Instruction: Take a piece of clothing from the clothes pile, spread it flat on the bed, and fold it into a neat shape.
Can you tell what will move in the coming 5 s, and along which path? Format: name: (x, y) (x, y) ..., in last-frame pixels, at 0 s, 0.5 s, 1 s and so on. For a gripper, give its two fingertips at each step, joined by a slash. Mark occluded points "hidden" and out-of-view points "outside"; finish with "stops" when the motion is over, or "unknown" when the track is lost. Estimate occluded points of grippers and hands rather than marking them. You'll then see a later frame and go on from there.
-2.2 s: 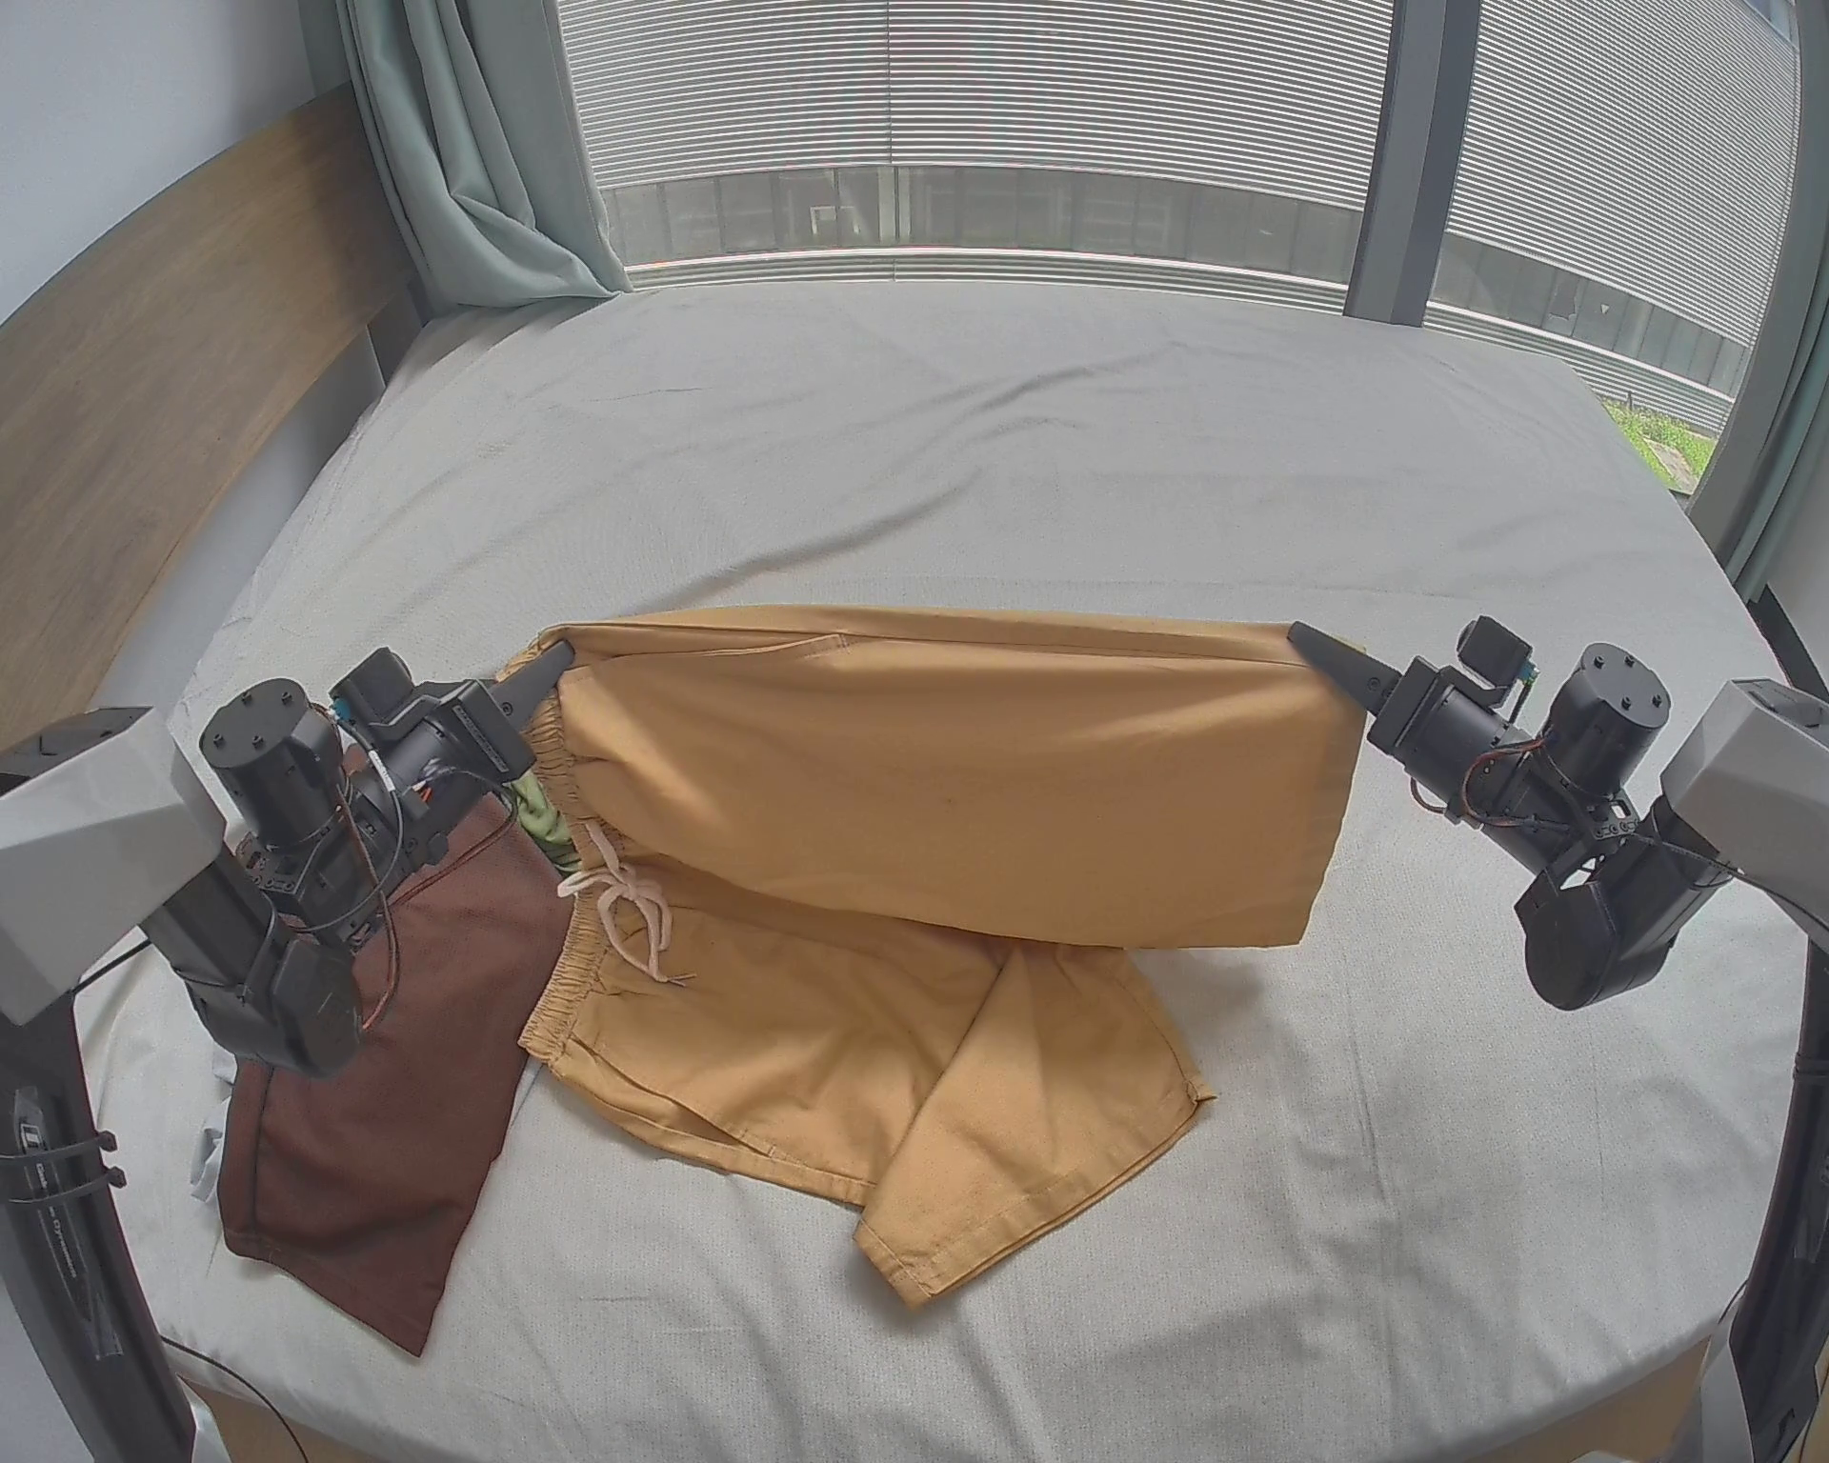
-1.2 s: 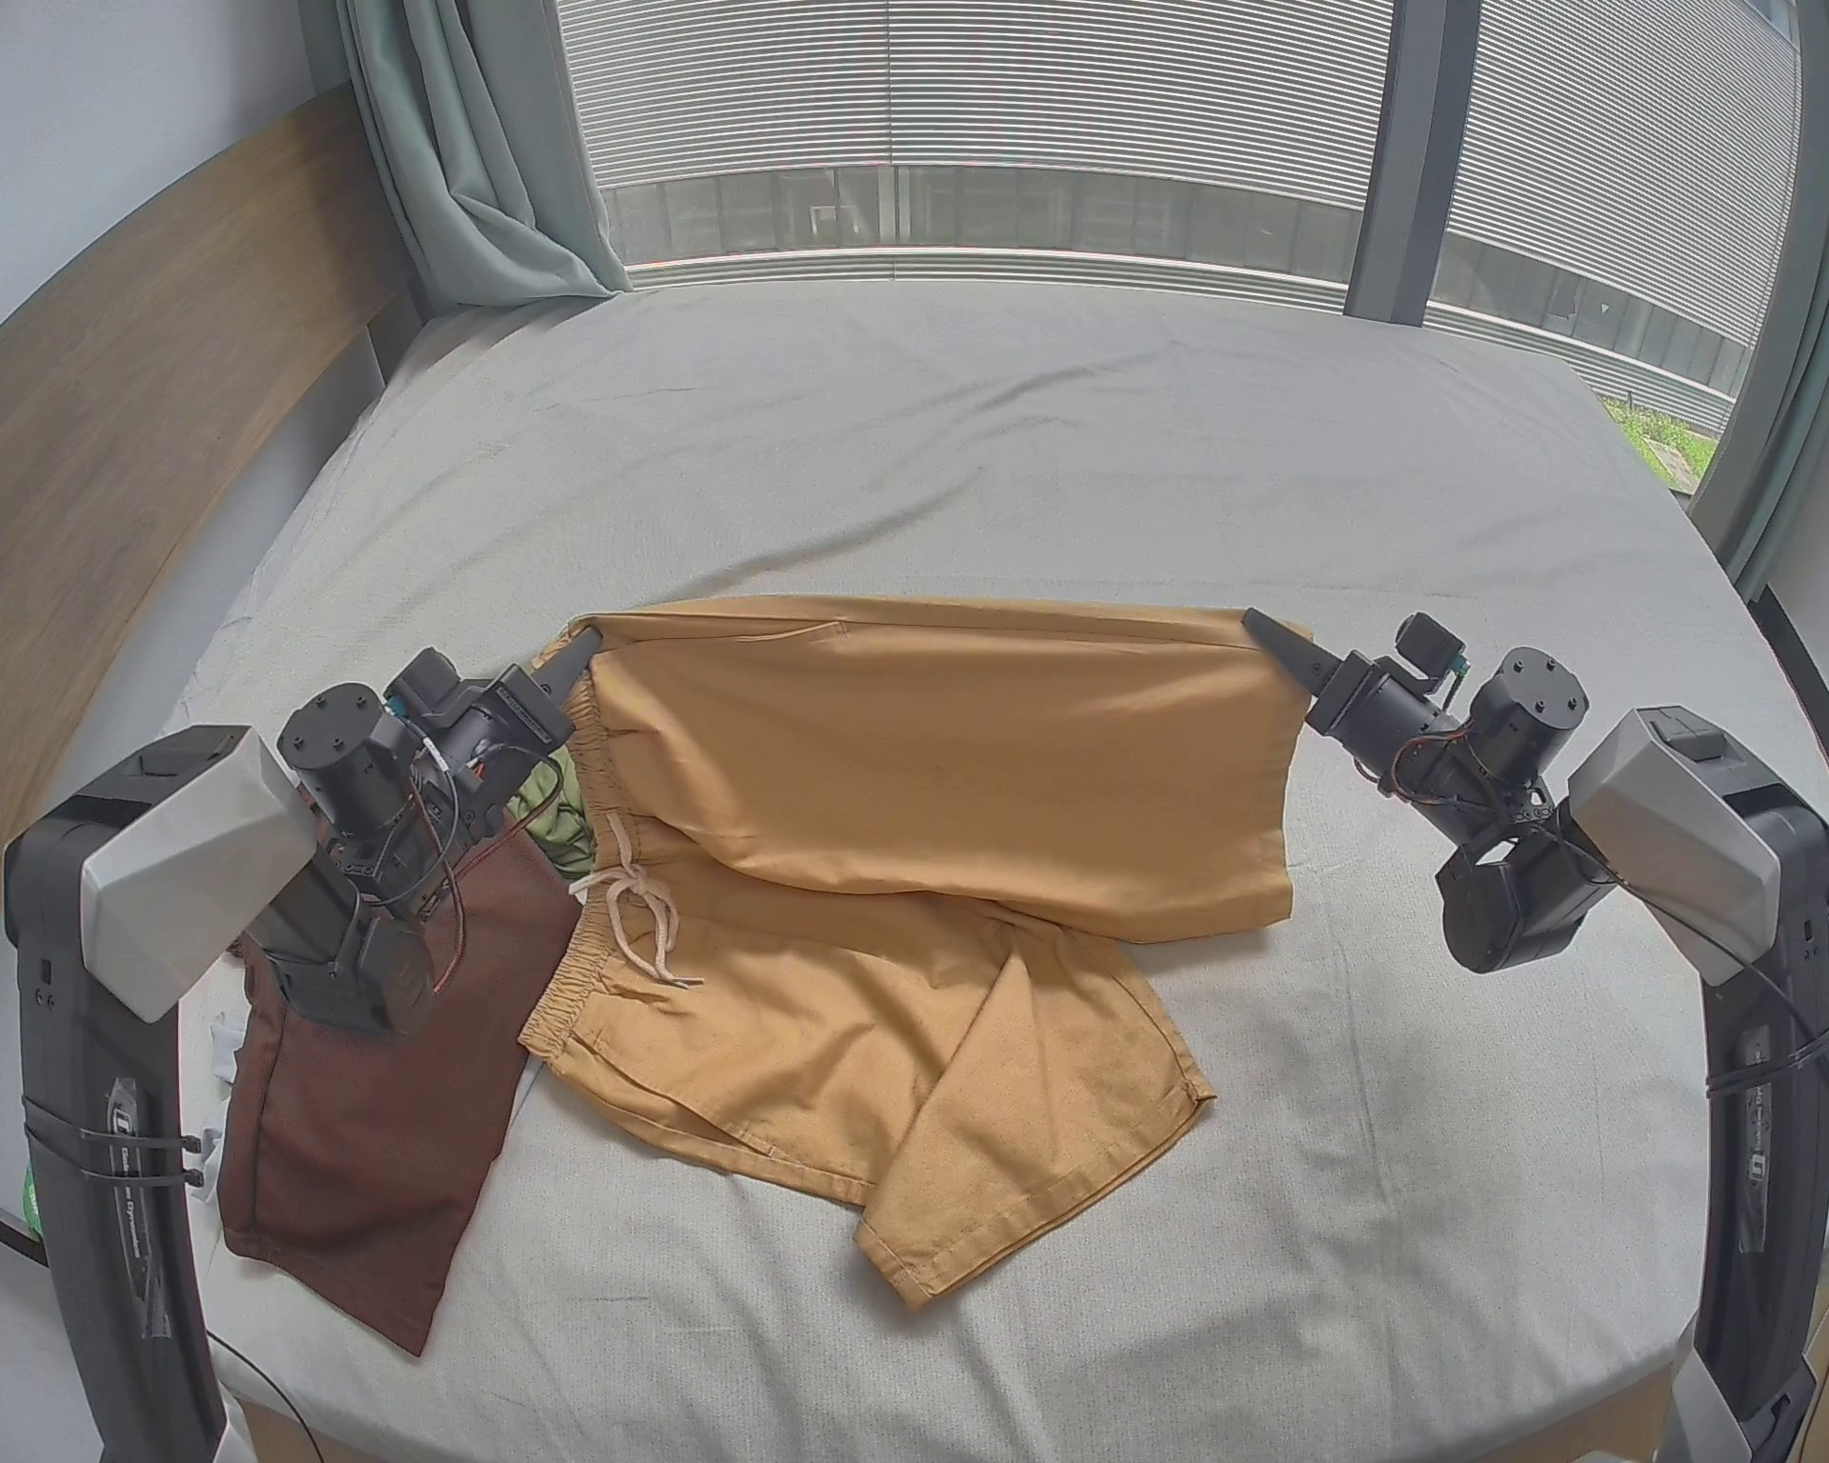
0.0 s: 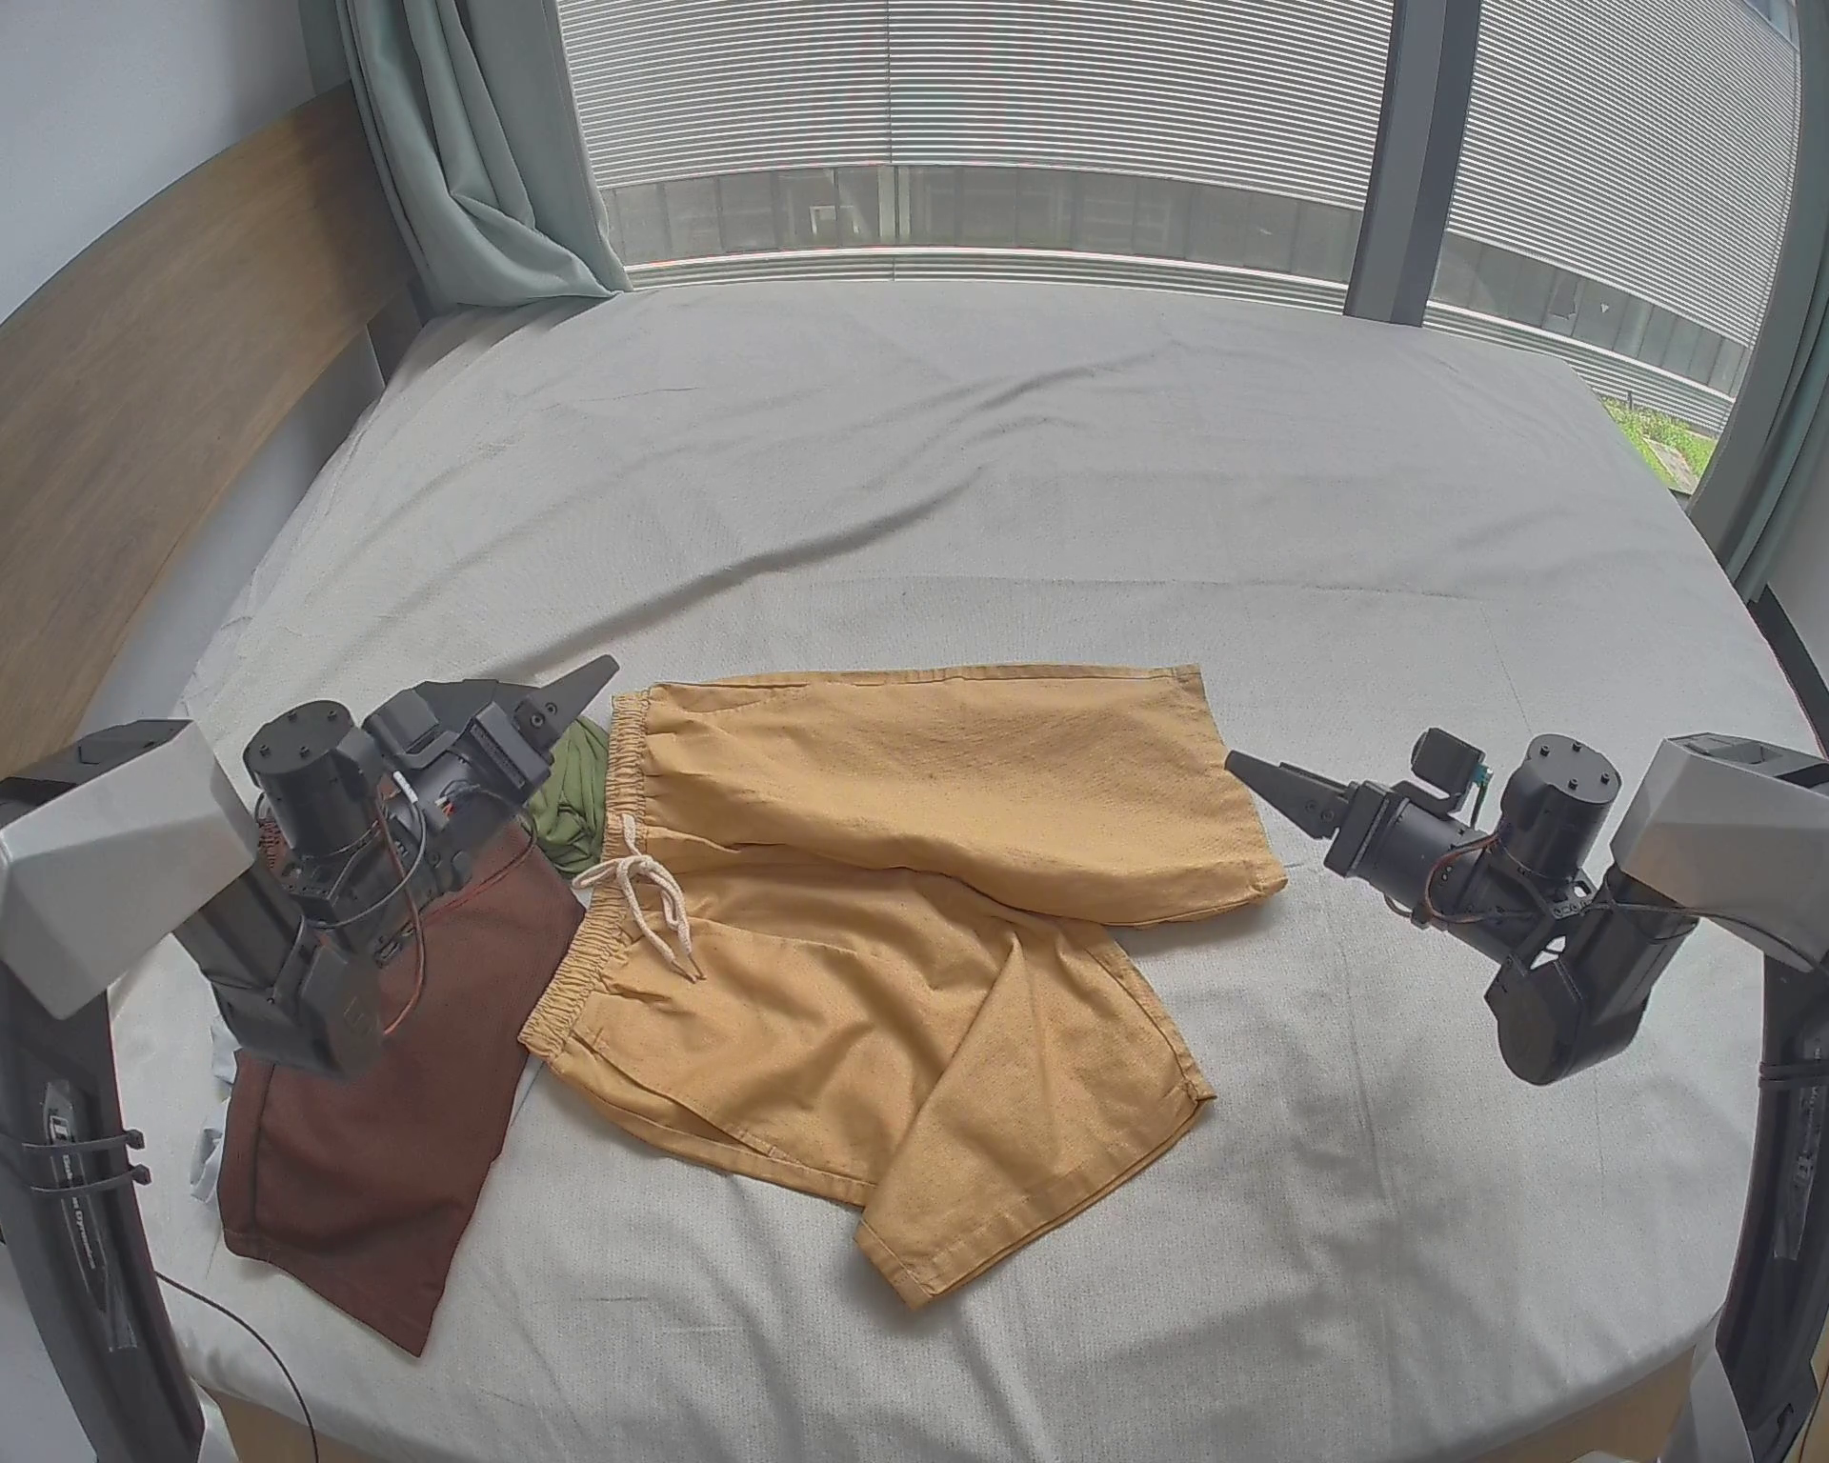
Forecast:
robot's left gripper: (558, 736)/(612, 673) (523, 853)/(582, 828) (470, 875)/(533, 897) (471, 917)/(537, 941) (473, 952)/(546, 985) (476, 959)/(549, 992) (474, 955)/(546, 988) (476, 957)/(548, 990) (476, 958)/(548, 992) stops
robot's right gripper: (1234, 756)/(1283, 766) (1235, 887)/(1289, 872) (1256, 934)/(1309, 910) (1236, 970)/(1291, 948) (1203, 1037)/(1263, 1018) (1182, 1094)/(1245, 1080) (1165, 1114)/(1229, 1108) (1146, 1090)/(1211, 1094) (1184, 1095)/(1187, 1095) (1246, 1001)/(1249, 1002) (1265, 932)/(1267, 933)

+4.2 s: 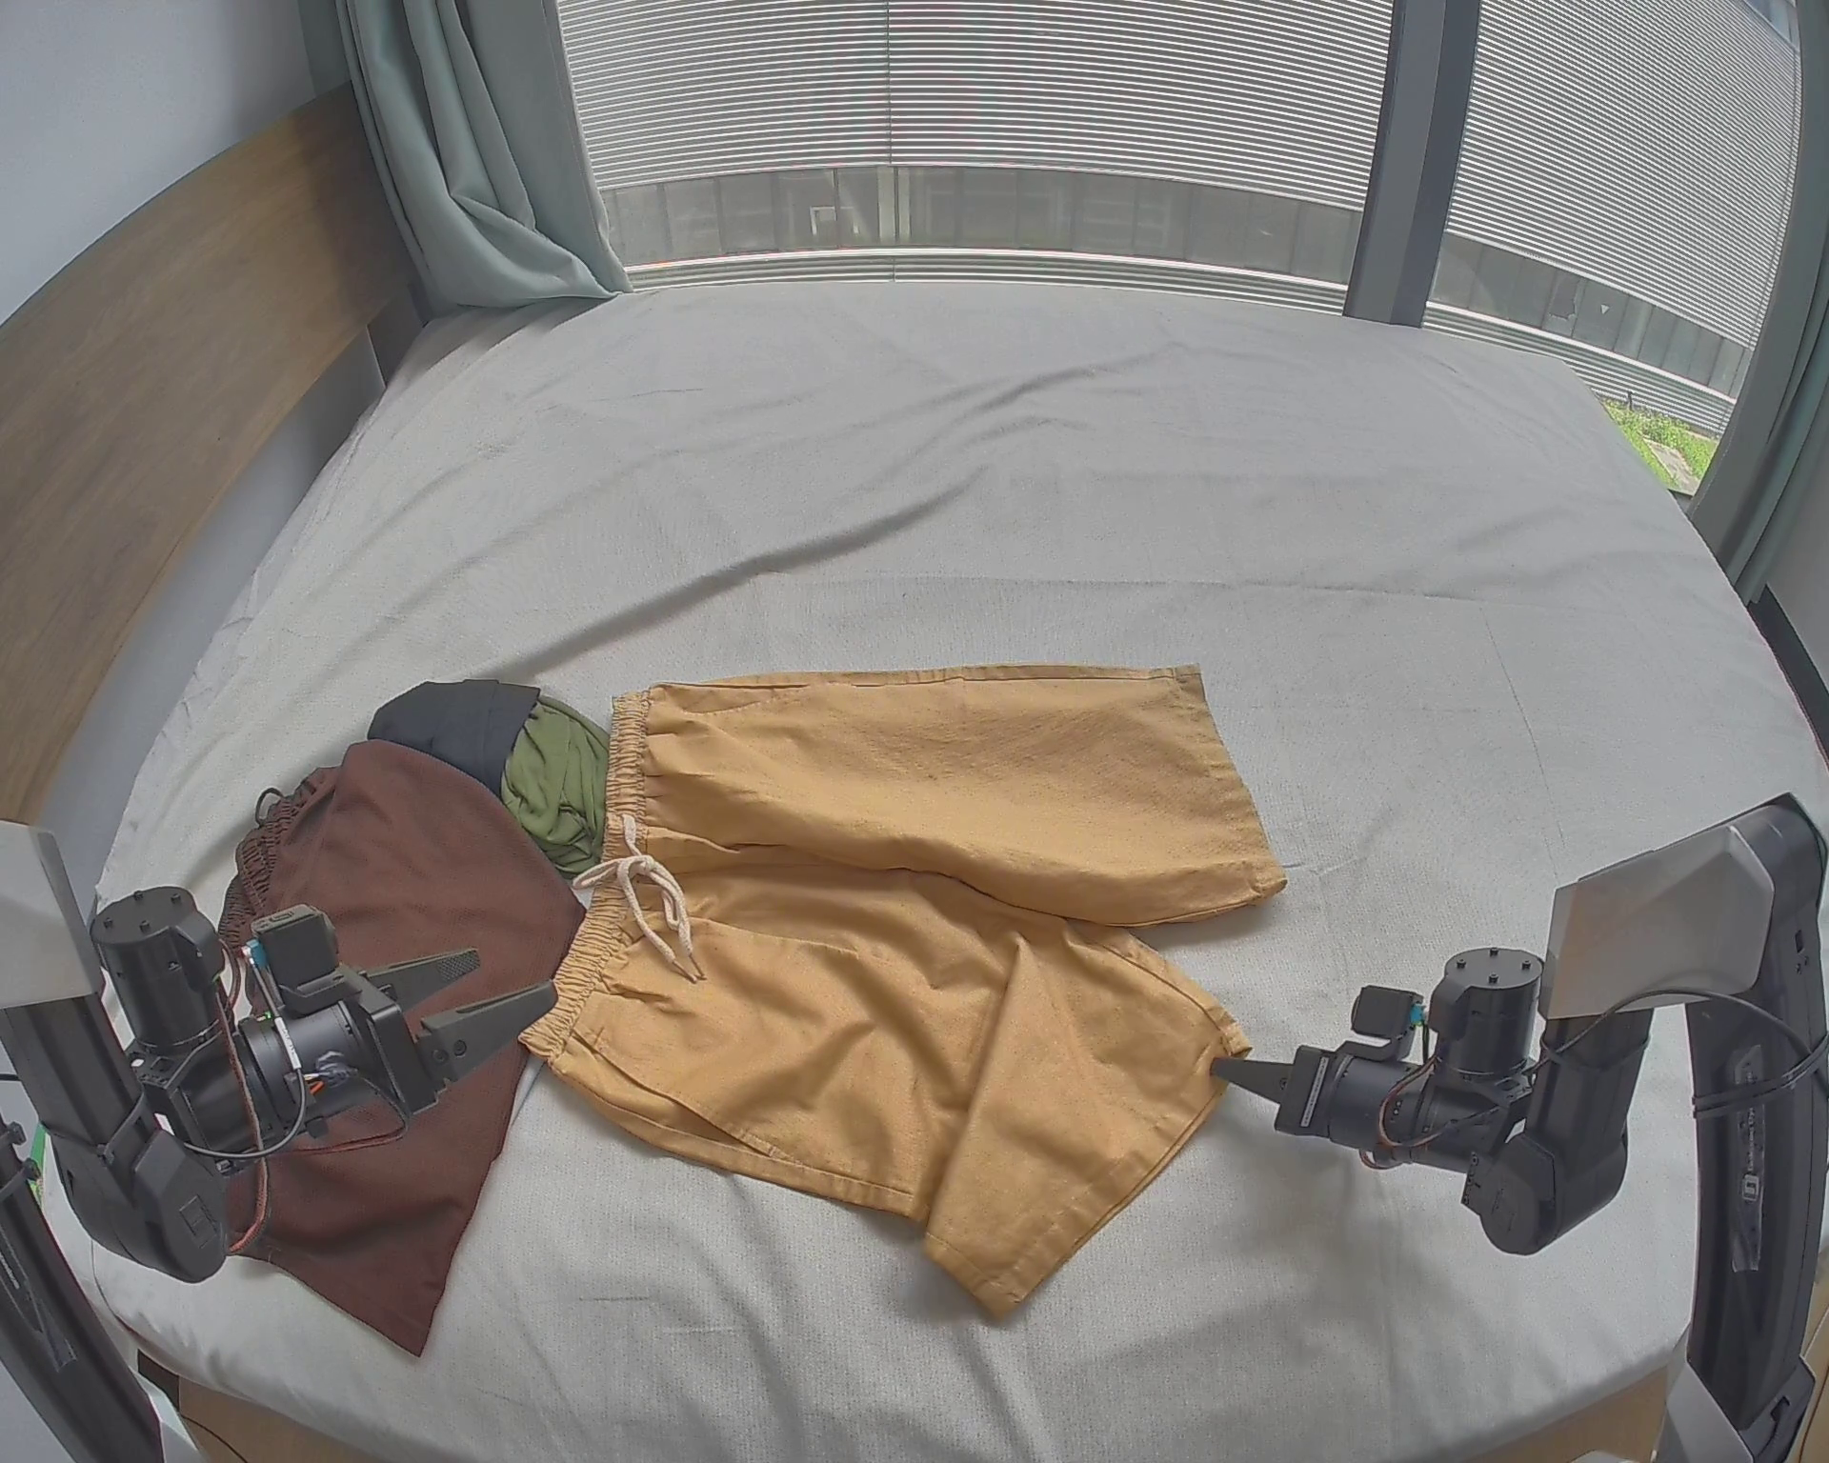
robot's left gripper: (477, 959)/(549, 994) (479, 963)/(552, 997) (486, 972)/(558, 1006) (488, 976)/(560, 1010) (495, 1006)/(567, 1036) (505, 1029)/(578, 1049) (503, 1040)/(577, 1053) (505, 1044)/(576, 1041) (520, 1040)/(588, 1028) (531, 1047)/(597, 1036) (561, 1044)/(565, 1044)
robot's right gripper: (1216, 1060)/(1219, 1060) (1256, 969)/(1259, 970) (1264, 920)/(1267, 921) (1229, 943)/(1300, 948) (1226, 1091)/(1290, 1054) (1224, 1096)/(1288, 1057) (1223, 1095)/(1288, 1056) (1220, 1100)/(1285, 1061) (1219, 1103)/(1284, 1064) (1219, 1105)/(1284, 1067) (1222, 1149)/(1285, 1108)

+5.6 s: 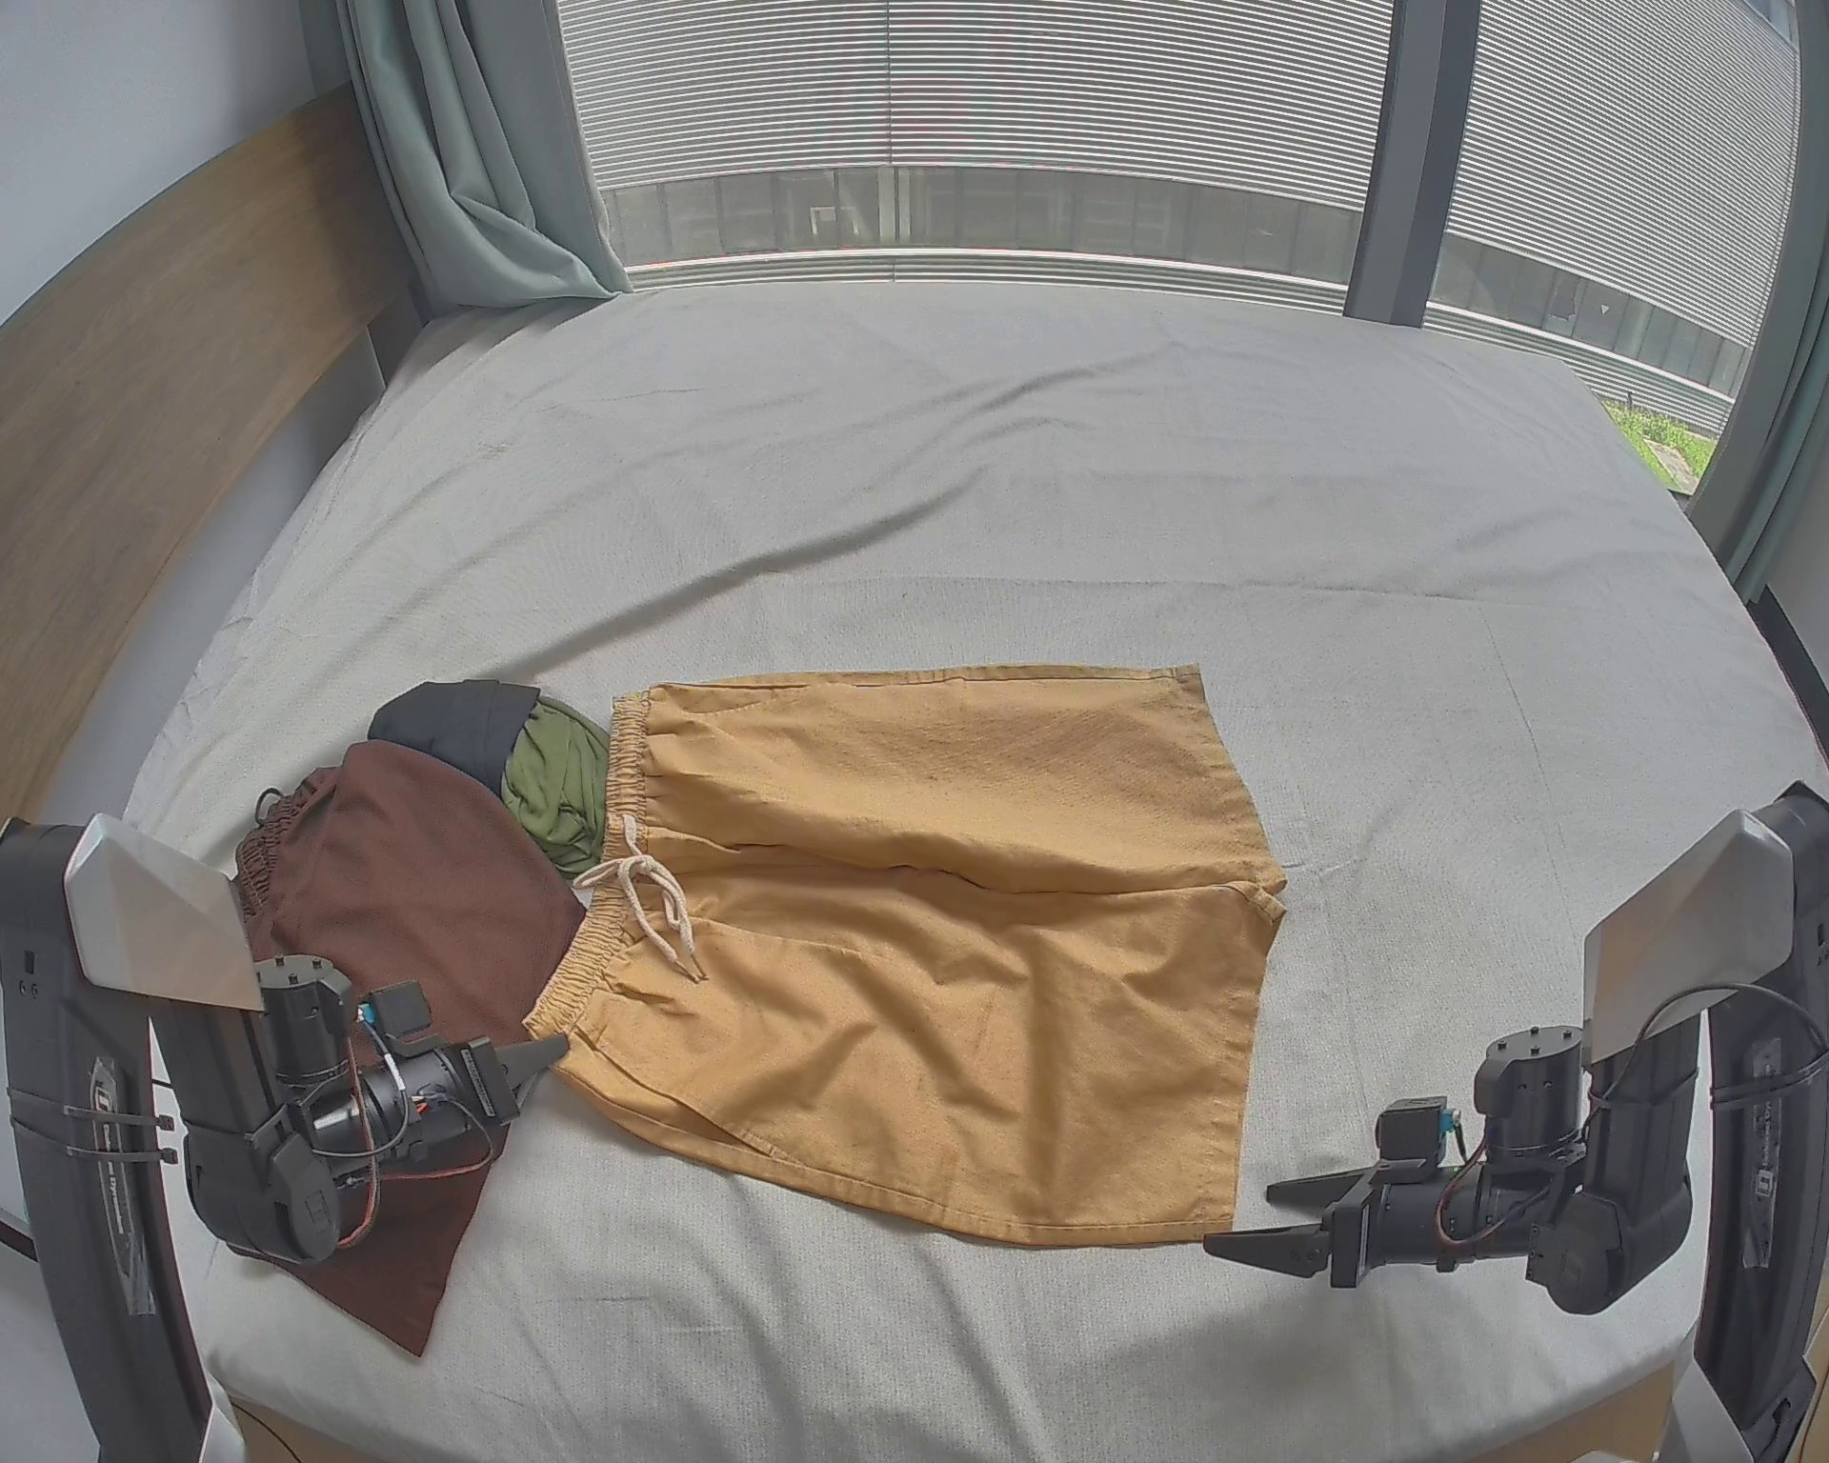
tan drawstring shorts: (929, 937) (929, 937) (929, 937) (931, 940) (941, 954) (943, 985) stops
robot's left gripper: (561, 1046)/(565, 1045) (560, 1046)/(565, 1046) (561, 1046)/(565, 1045) (561, 1049)/(565, 1048) (568, 1096)/(572, 1096) (561, 1162)/(565, 1163) (553, 1181)/(578, 1191) (542, 1168)/(614, 1194) (577, 1175)/(583, 1177) stops
robot's right gripper: (1208, 1237)/(1271, 1190) (1184, 1244)/(1245, 1201) (1164, 1230)/(1225, 1194) (1204, 1191)/(1207, 1189) (1267, 1173)/(1270, 1171) (1281, 1230)/(1284, 1228) (1272, 1245)/(1293, 1232) (1242, 1261)/(1307, 1222) (1243, 1276)/(1307, 1224) (1238, 1292)/(1299, 1237) (1263, 1270)/(1267, 1267)

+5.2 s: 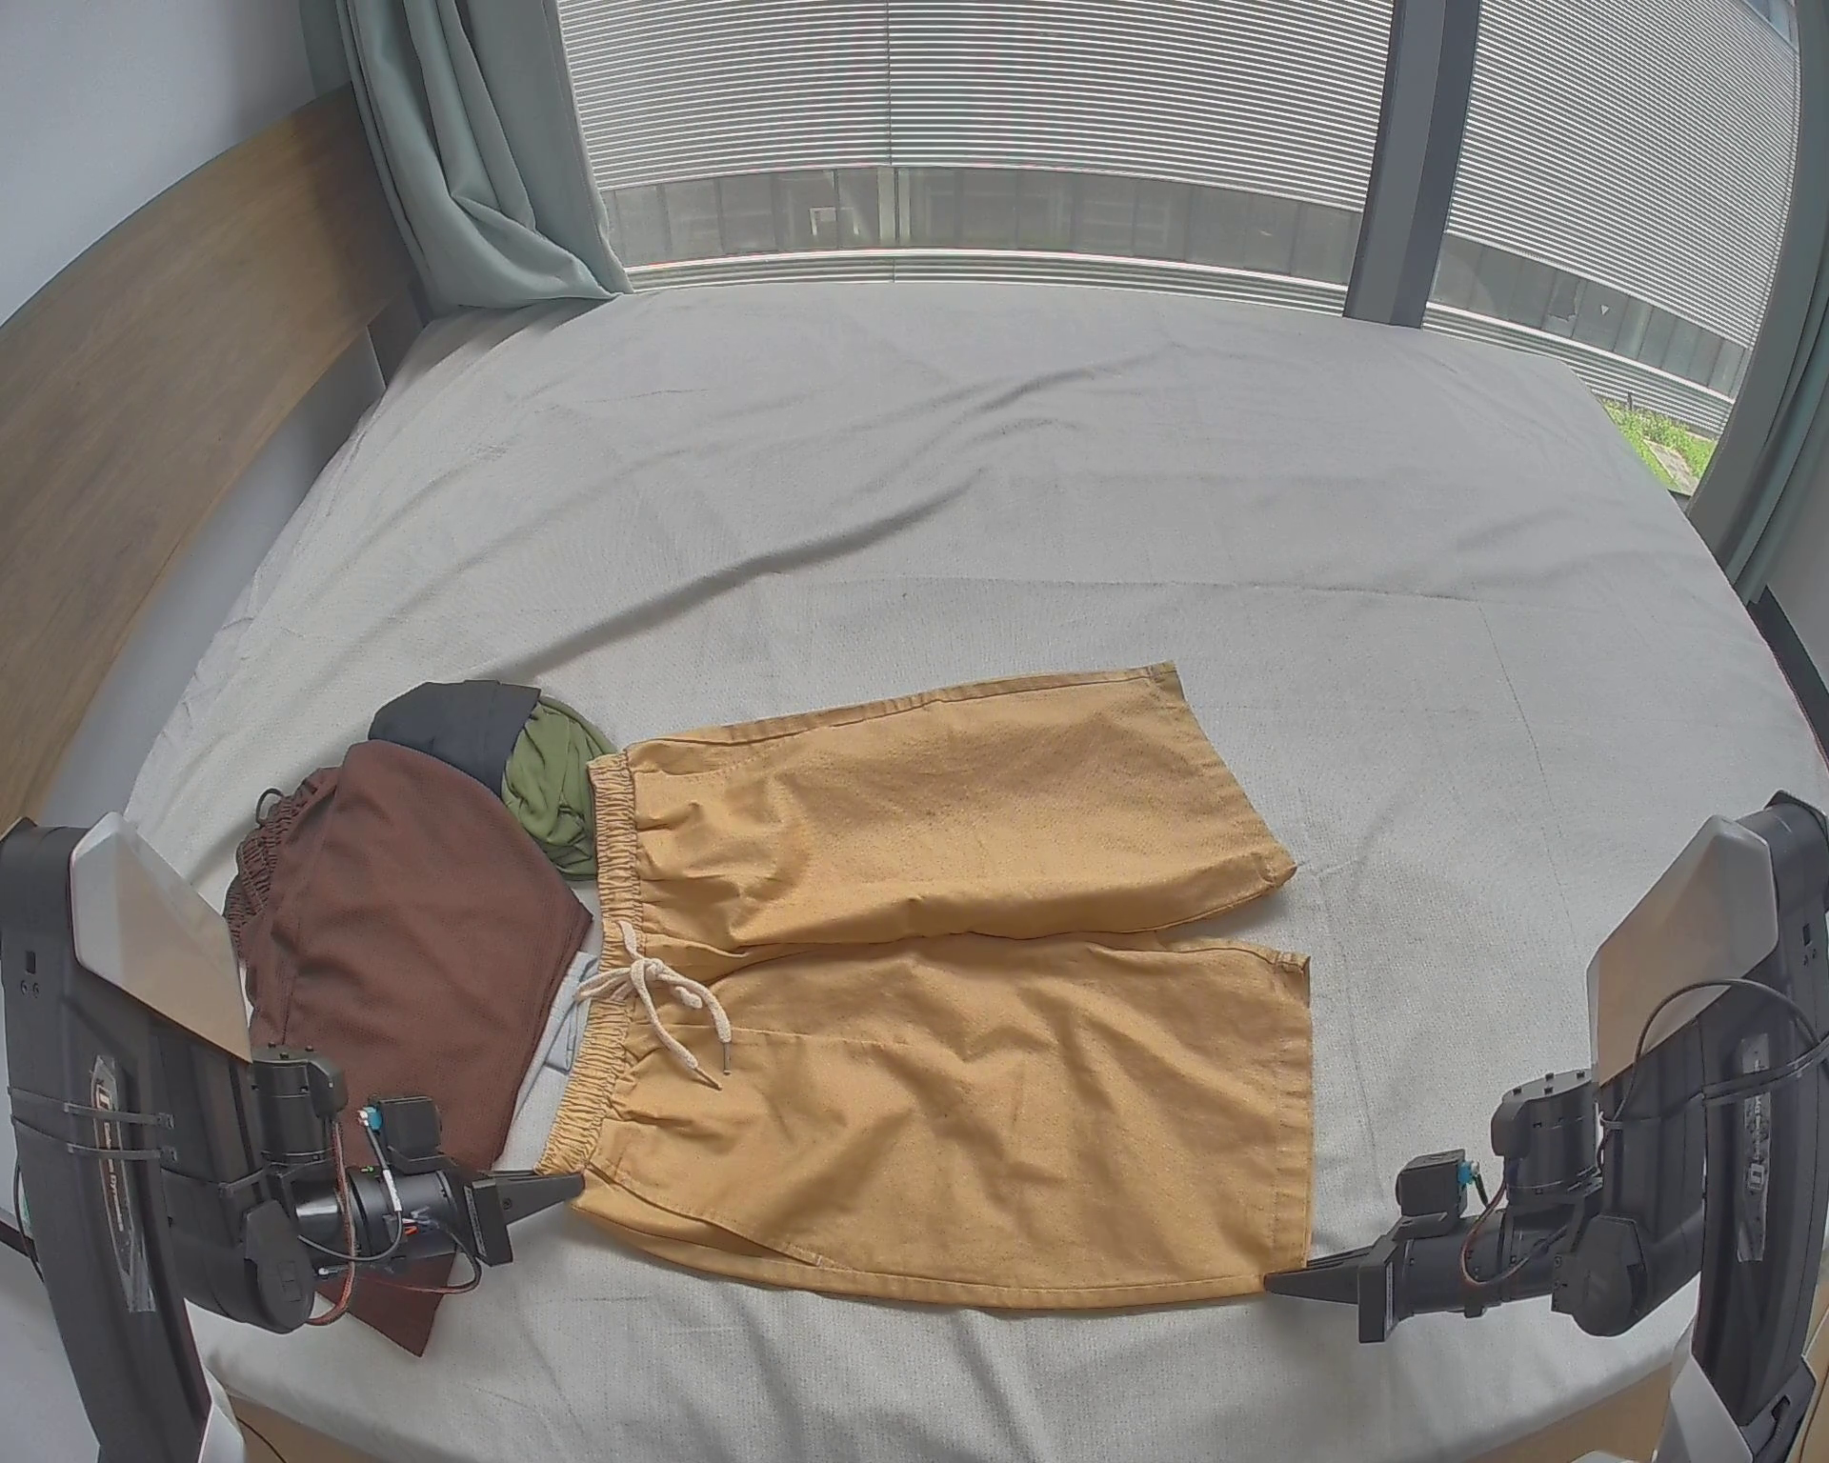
tan drawstring shorts: (940, 997) (940, 1017) (940, 1029) (937, 1034) (937, 1020) (937, 1001) (935, 974) (932, 946) (932, 921) (932, 901) (936, 881)
robot's left gripper: (575, 1183)/(580, 1185) (563, 1229)/(568, 1232) (560, 1239)/(565, 1242) (563, 1259)/(567, 1263) (575, 1234)/(580, 1237) (598, 1154)/(603, 1156) (591, 1090)/(595, 1092) (578, 1046)/(583, 1047) (574, 1000)/(579, 999) (564, 971)/(568, 970) (555, 948)/(560, 947)
robot's right gripper: (1269, 1278)/(1272, 1275) (1278, 1300)/(1282, 1296) (1298, 1319)/(1301, 1316) (1299, 1316)/(1303, 1312) (1301, 1234)/(1304, 1230) (1313, 1172)/(1316, 1168) (1332, 1106)/(1335, 1103) (1345, 1044)/(1347, 1041) (1339, 983)/(1341, 981) (1335, 918)/(1336, 916) (1329, 807)/(1331, 806)

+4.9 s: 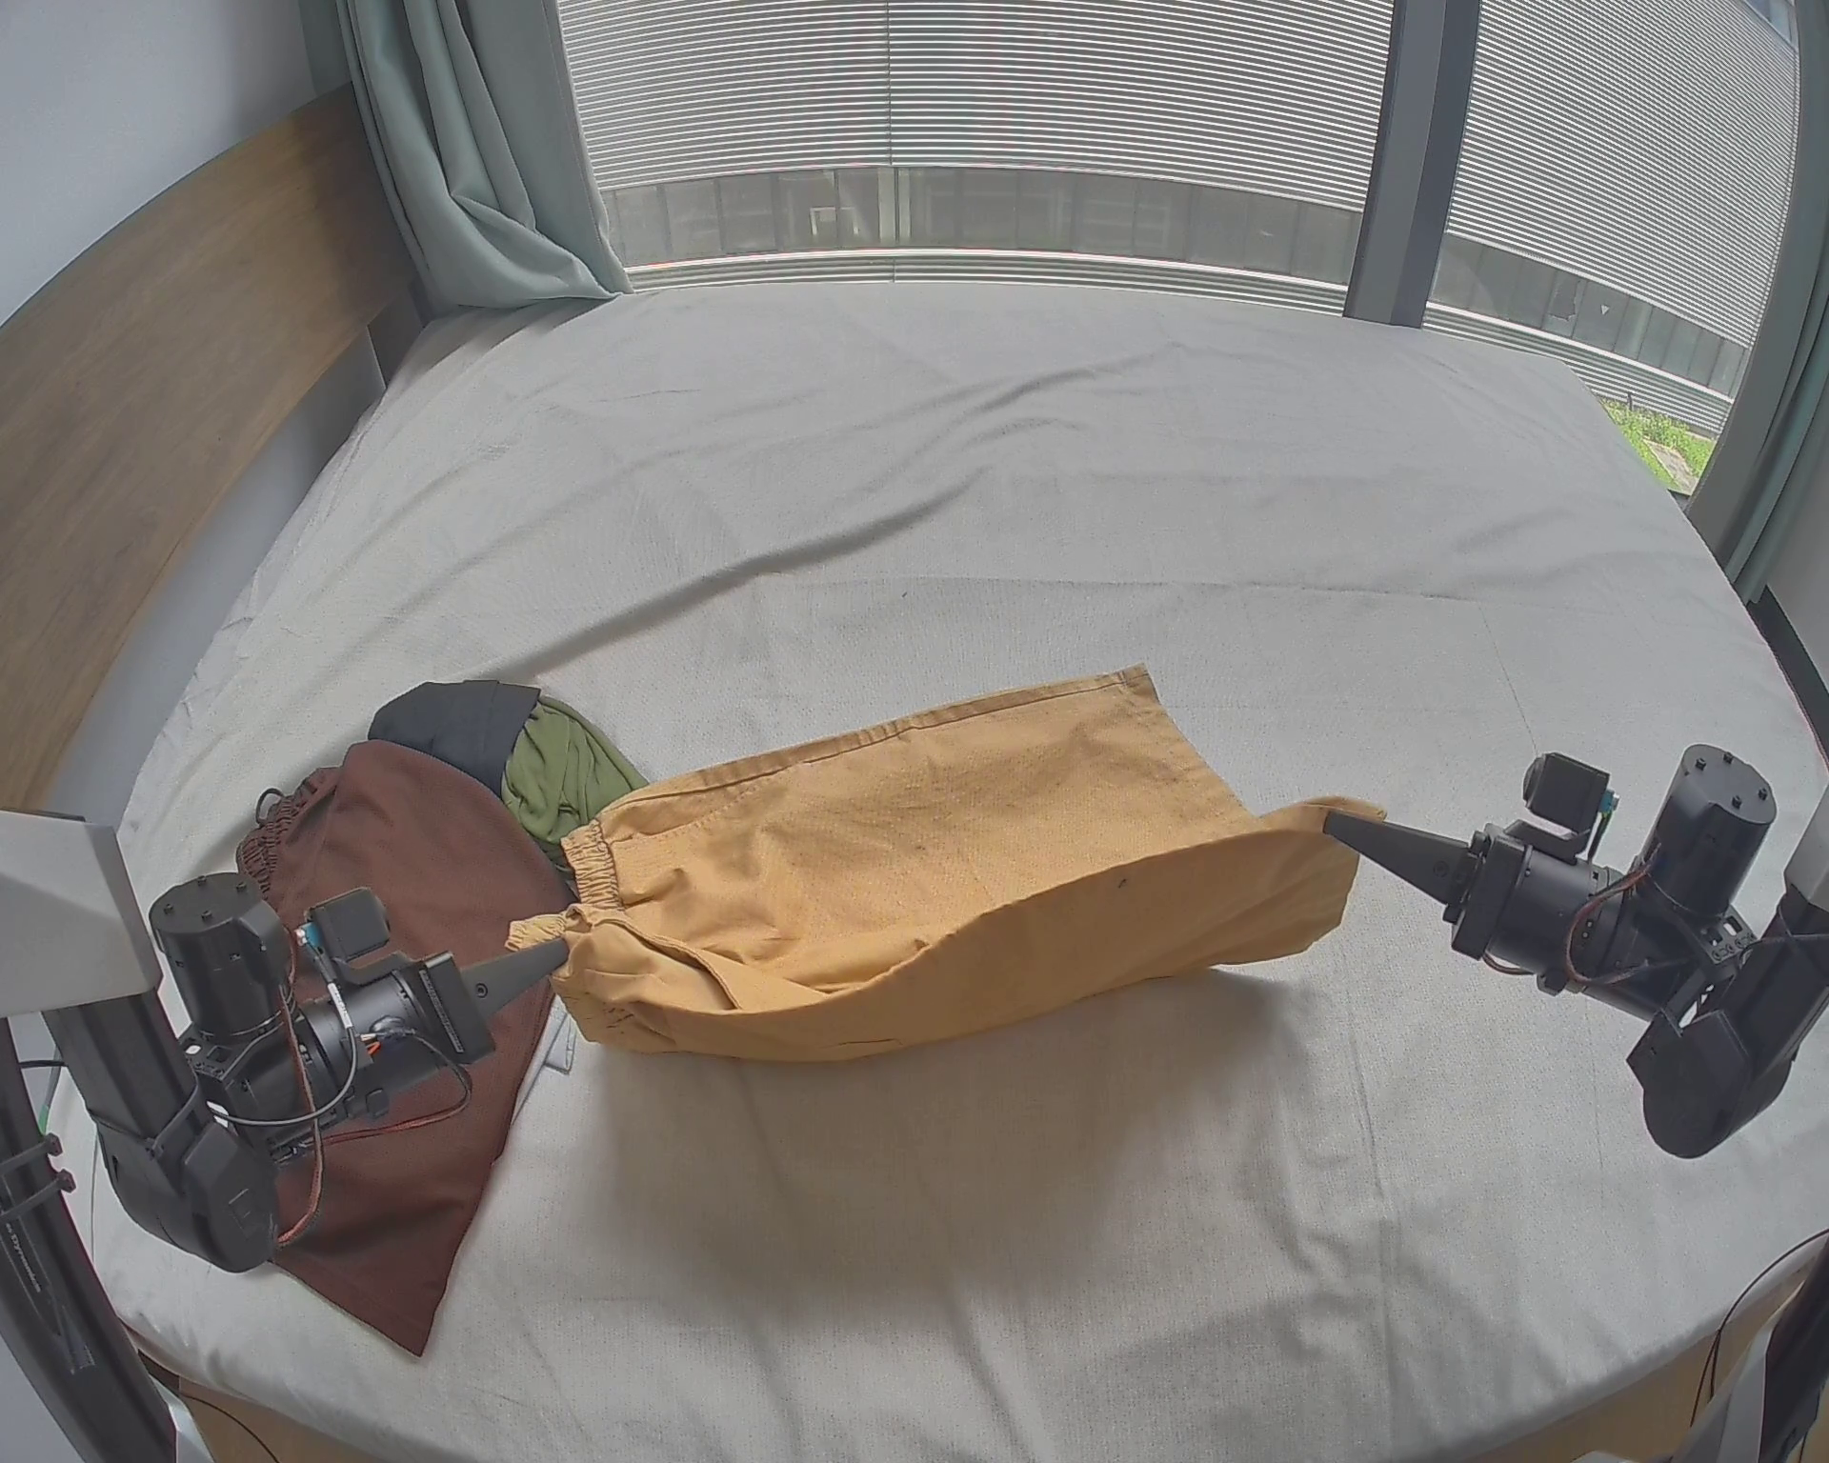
robot's left gripper: (557, 953)/(562, 951) (549, 926)/(554, 924) (545, 908)/(550, 906) (543, 894)/(548, 891) (555, 862)/(560, 859) (575, 872)/(580, 868) (567, 874)/(593, 854) (526, 857)/(592, 803) (541, 869)/(619, 831) (569, 899)/(663, 890) (573, 906)/(669, 900)
robot's right gripper: (1331, 817)/(1333, 817) (1310, 755)/(1311, 755) (1288, 695)/(1290, 696) (1271, 660)/(1272, 660) (1241, 654)/(1243, 655) (1215, 656)/(1216, 656) (1205, 651)/(1211, 654) (1194, 663)/(1224, 677) (1213, 812)/(1255, 816) (1233, 875)/(1284, 874) (1204, 941)/(1263, 944)

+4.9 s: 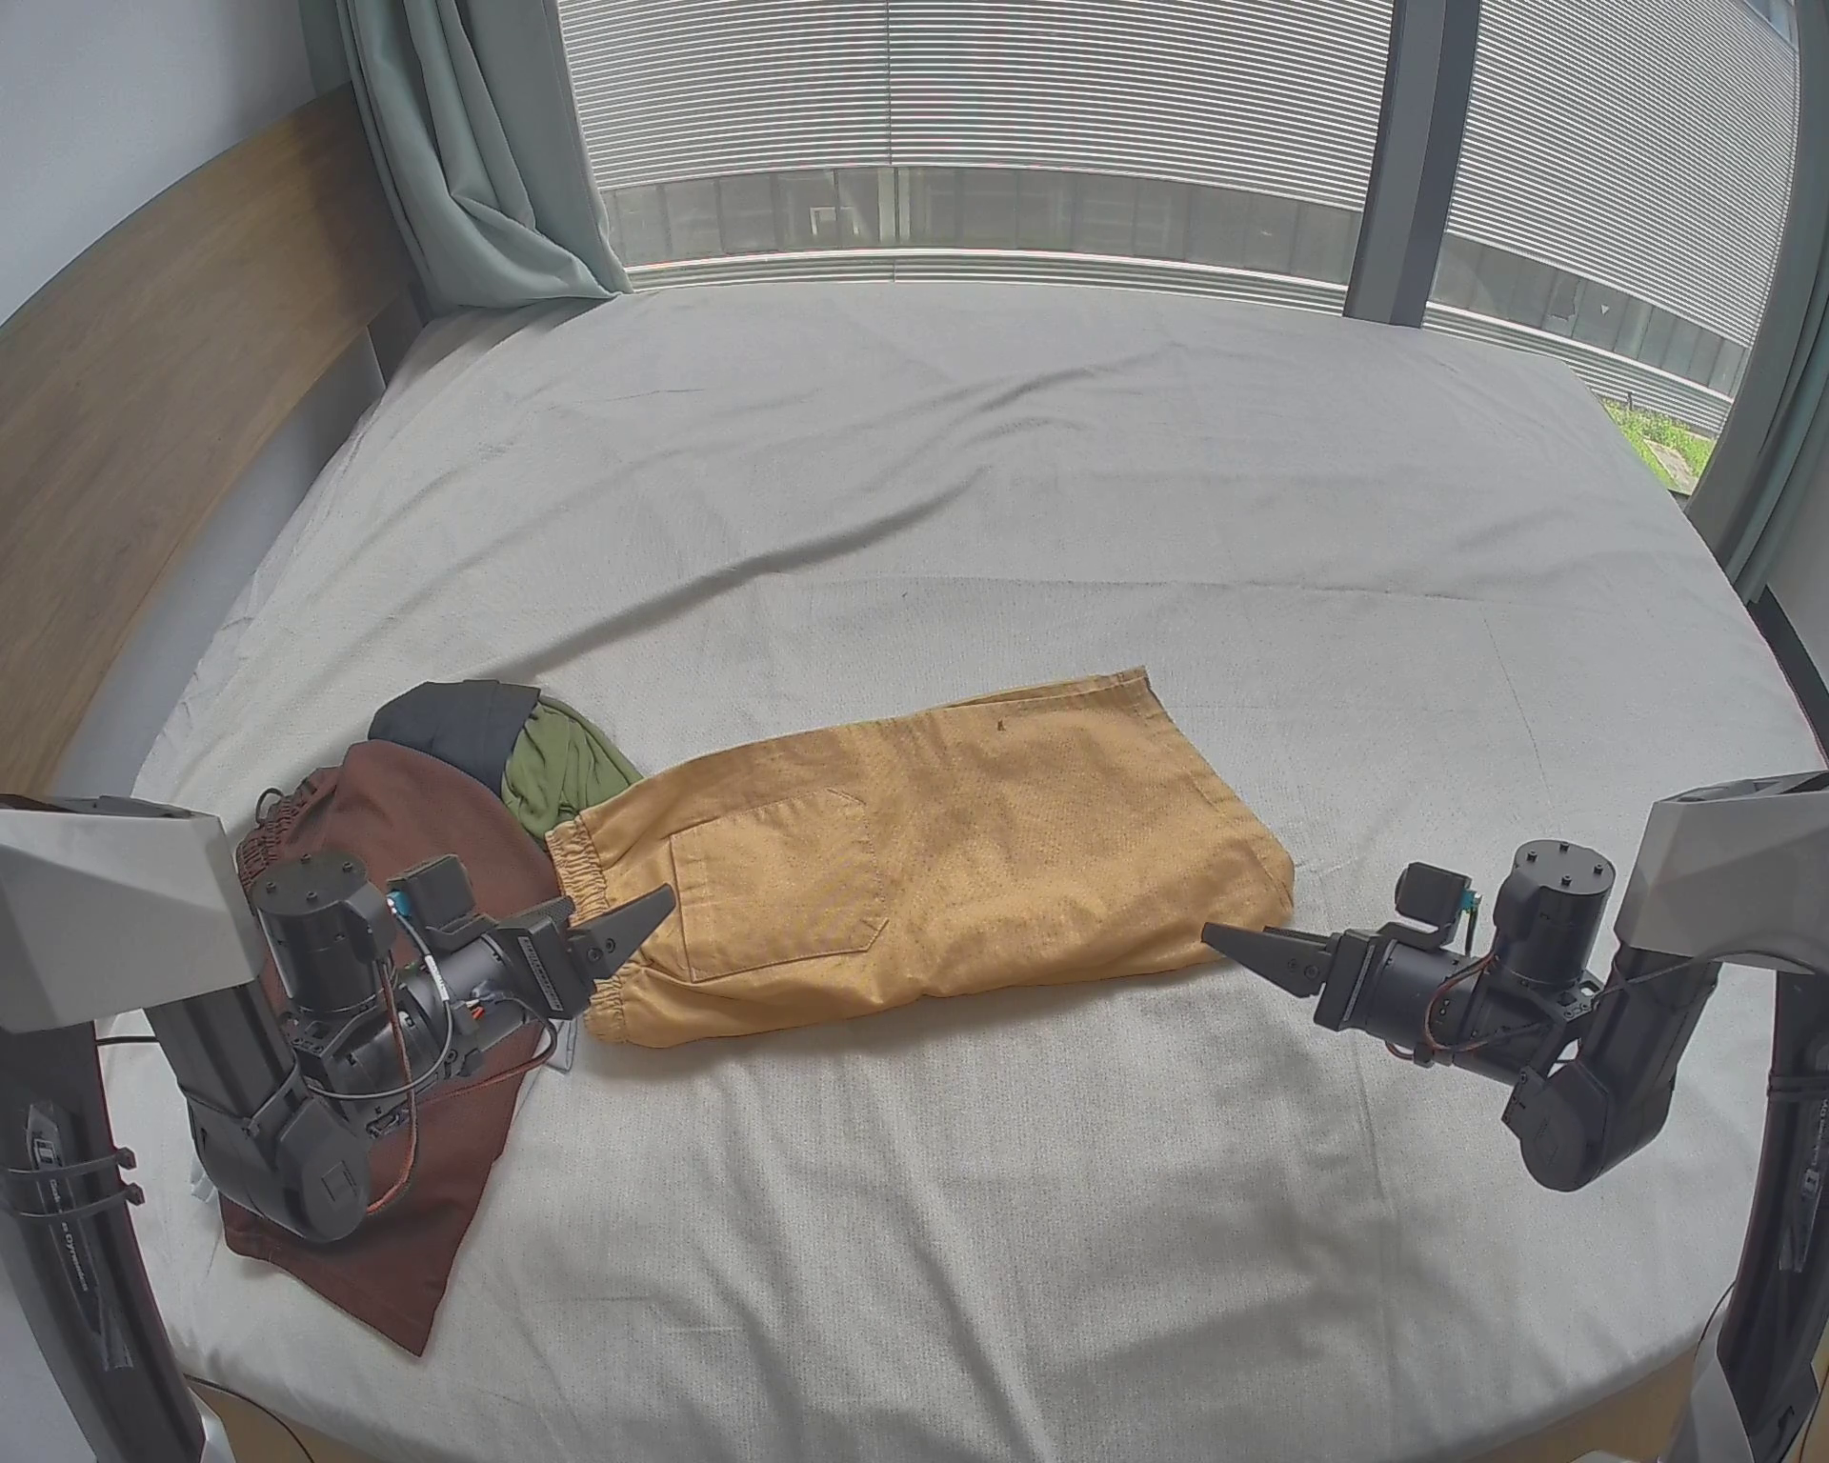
tan drawstring shorts: (926, 863) (926, 863) (926, 863) (926, 863) (926, 863) (927, 864) (937, 875) (975, 925) (1007, 973) (1017, 990) (1015, 993)
robot's right gripper: (1209, 926)/(1267, 928) (1185, 955)/(1247, 966) (1153, 936)/(1213, 961) (1101, 900)/(1159, 932) (1082, 908)/(1140, 940) (1108, 931)/(1116, 936) (1123, 942)/(1127, 944) (1169, 1013)/(1174, 1016) (1215, 1091)/(1221, 1093) (1177, 1122)/(1254, 1133) (1155, 1210)/(1233, 1195)

